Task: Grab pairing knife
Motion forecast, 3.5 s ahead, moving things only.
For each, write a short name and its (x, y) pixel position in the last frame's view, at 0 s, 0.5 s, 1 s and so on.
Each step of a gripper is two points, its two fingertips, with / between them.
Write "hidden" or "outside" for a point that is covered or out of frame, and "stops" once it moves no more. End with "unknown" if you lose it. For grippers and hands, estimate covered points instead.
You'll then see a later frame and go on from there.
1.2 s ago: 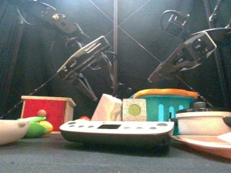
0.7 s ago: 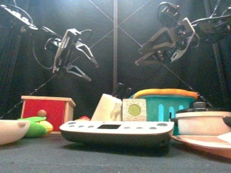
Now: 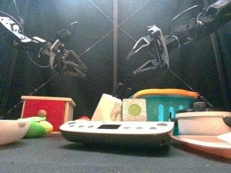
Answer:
left gripper: (85, 76)/(87, 69) (82, 76)/(85, 69) (79, 80)/(81, 72) (77, 82)/(80, 74) (76, 82)/(79, 75) stops
right gripper: (128, 58)/(134, 73) (126, 52)/(134, 69) (128, 60)/(139, 75) (121, 72)/(132, 84) (122, 82)/(131, 91) (123, 90)/(130, 95) (124, 93)/(129, 96) (125, 93)/(128, 95)

